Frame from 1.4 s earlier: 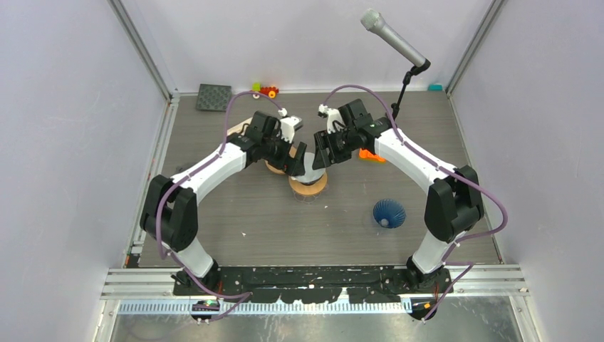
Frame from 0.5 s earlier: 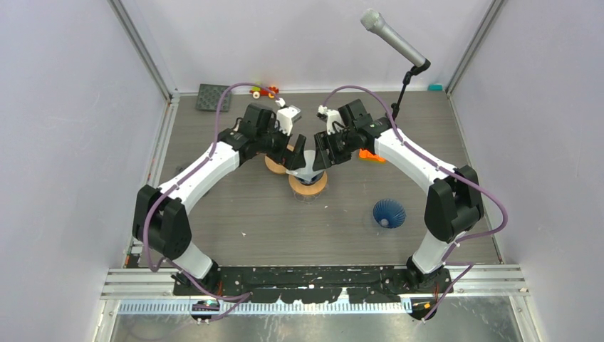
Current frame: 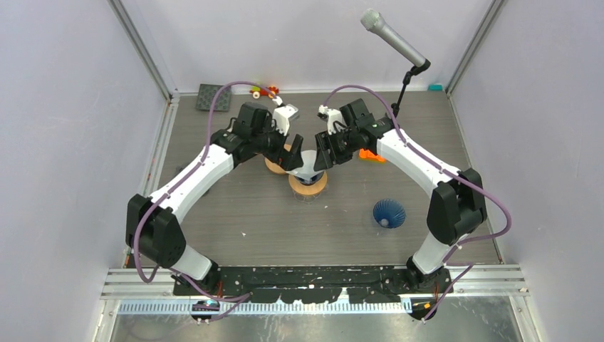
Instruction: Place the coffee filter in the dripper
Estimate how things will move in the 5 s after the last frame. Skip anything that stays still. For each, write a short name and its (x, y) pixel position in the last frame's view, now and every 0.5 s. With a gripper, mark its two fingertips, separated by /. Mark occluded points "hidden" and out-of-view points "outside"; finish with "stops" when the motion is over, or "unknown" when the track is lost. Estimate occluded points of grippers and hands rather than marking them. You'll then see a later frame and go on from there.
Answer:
robot's left gripper: (284, 149)/(302, 163) (281, 157)/(300, 166) (285, 167)/(301, 173) (293, 170)/(301, 173) (299, 169)/(302, 170) (299, 168)/(303, 170) (294, 169)/(307, 176) (291, 167)/(306, 177) (288, 153)/(307, 167) (273, 142)/(294, 154) (231, 141)/(254, 147)
robot's right gripper: (316, 169)/(326, 165) (316, 169)/(327, 164) (319, 174)/(329, 170) (319, 173)/(328, 169) (318, 174)/(328, 169) (318, 174)/(328, 170) (319, 174)/(329, 170) (319, 173)/(330, 168) (321, 164)/(334, 157) (330, 157)/(343, 149) (319, 169)/(330, 161)

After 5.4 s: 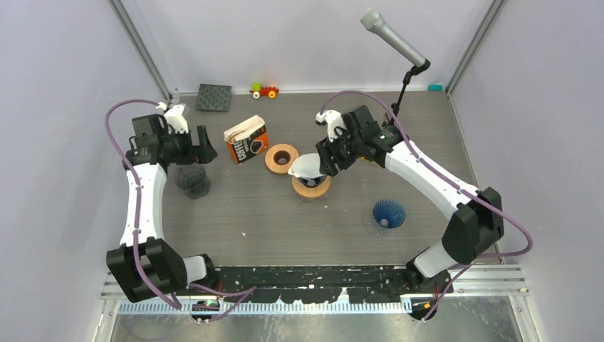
dark glass carafe: (192, 180) (192, 180) (203, 183) (224, 188) (254, 200) stops
robot's left gripper: (191, 154)/(216, 153) (170, 170)/(191, 168) (179, 176)/(187, 175) (208, 180)/(209, 180) (245, 190)/(246, 191) (240, 163)/(254, 169) (256, 152)/(273, 160) (257, 151)/(276, 161) (263, 153)/(282, 161) (271, 157)/(284, 162) (272, 161)/(281, 165)
robot's right gripper: (321, 171)/(333, 161) (327, 162)/(339, 151) (331, 166)/(343, 155) (347, 159)/(361, 149) (361, 162)/(375, 153) (365, 170)/(379, 162) stops

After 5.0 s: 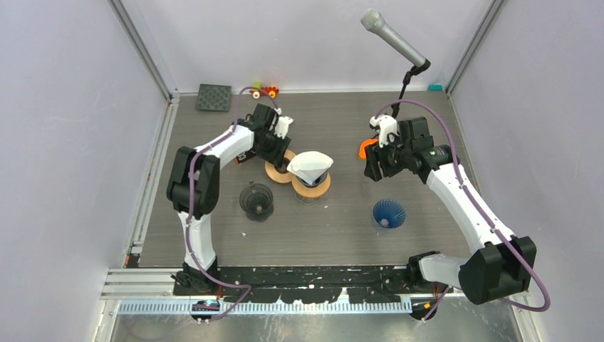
wooden ring holder: (281, 166) (270, 175) (258, 184) (257, 192) (259, 197) stops
robot's left gripper: (272, 160)/(281, 164) (246, 142)/(256, 147) (246, 181)/(255, 185) (245, 187)/(254, 191) (243, 186)/(255, 193) (240, 184)/(253, 191) (241, 185)/(255, 193) (243, 189)/(255, 196) (243, 189)/(254, 195) (241, 186)/(254, 195) (230, 172)/(252, 187)
robot's right gripper: (366, 173)/(380, 165) (366, 173)/(380, 166) (366, 174)/(379, 167) (366, 174)/(379, 166) (365, 174)/(379, 167) (365, 174)/(378, 167) (365, 175)/(379, 167) (365, 175)/(379, 168) (367, 177)/(381, 169) (378, 185)/(393, 177) (397, 206)/(408, 199)

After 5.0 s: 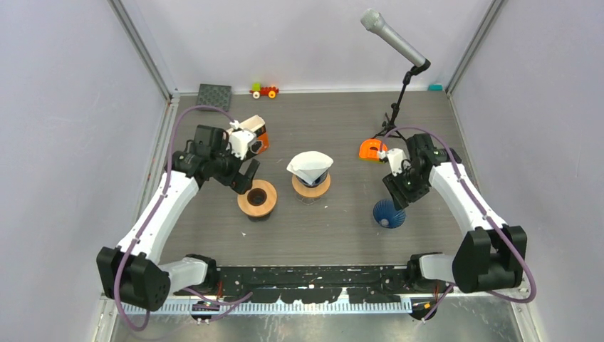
blue ribbed dripper cone: (389, 214) (378, 210) (340, 191) (272, 181) (260, 186) (256, 191) stops
robot's left gripper: (228, 170)/(251, 186) (223, 160)/(248, 175) (217, 141)/(245, 154) (188, 150)/(215, 148) (199, 171)/(221, 170) (210, 176)/(229, 177) (229, 183)/(243, 185) (235, 185)/(242, 186) (238, 185)/(242, 185) stops
robot's right gripper: (397, 208)/(407, 201) (397, 210)/(397, 210) (351, 180)/(351, 180) (279, 168)/(279, 168) (270, 179)/(270, 179) (267, 185)/(267, 185) stops

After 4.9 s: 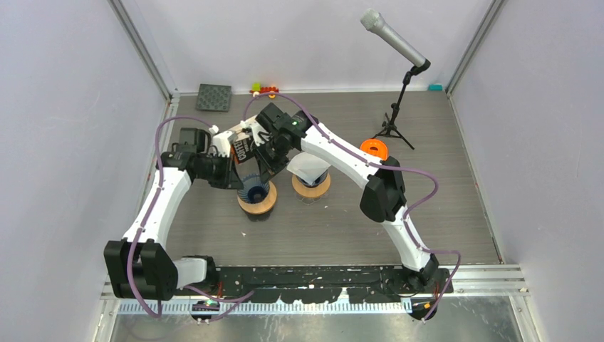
robot's left gripper: (241, 186)/(242, 186) (241, 186)/(242, 186) (241, 186)/(242, 186) (242, 186)/(243, 187) (241, 185)/(242, 186) (240, 184)/(241, 184) (240, 180)/(242, 181) (232, 171)/(244, 177) (229, 136)/(247, 142) (232, 124)/(242, 126) (234, 129)/(244, 132)
robot's right gripper: (263, 183)/(264, 182) (263, 183)/(264, 183) (263, 183)/(263, 183) (263, 184)/(263, 183) (263, 184)/(263, 183) (262, 183)/(262, 182) (262, 183)/(266, 180) (265, 171)/(273, 166) (262, 155)/(271, 149) (277, 151)/(285, 144) (286, 151)/(293, 146)

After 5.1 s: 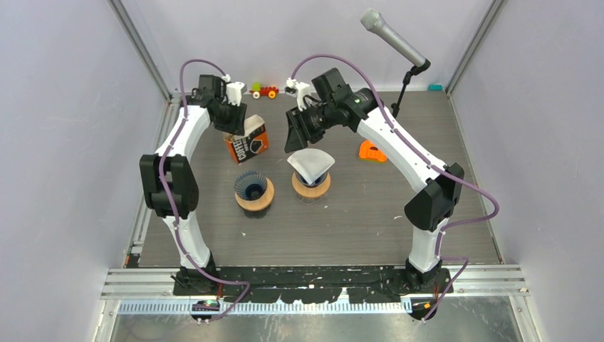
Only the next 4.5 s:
robot's left gripper: (235, 130)/(244, 133) (241, 135)/(243, 136) (240, 131)/(241, 131) (238, 126)/(241, 128) (242, 127)/(247, 129) (251, 129)/(257, 132) (251, 131)/(254, 133) (251, 128)/(255, 130) stops

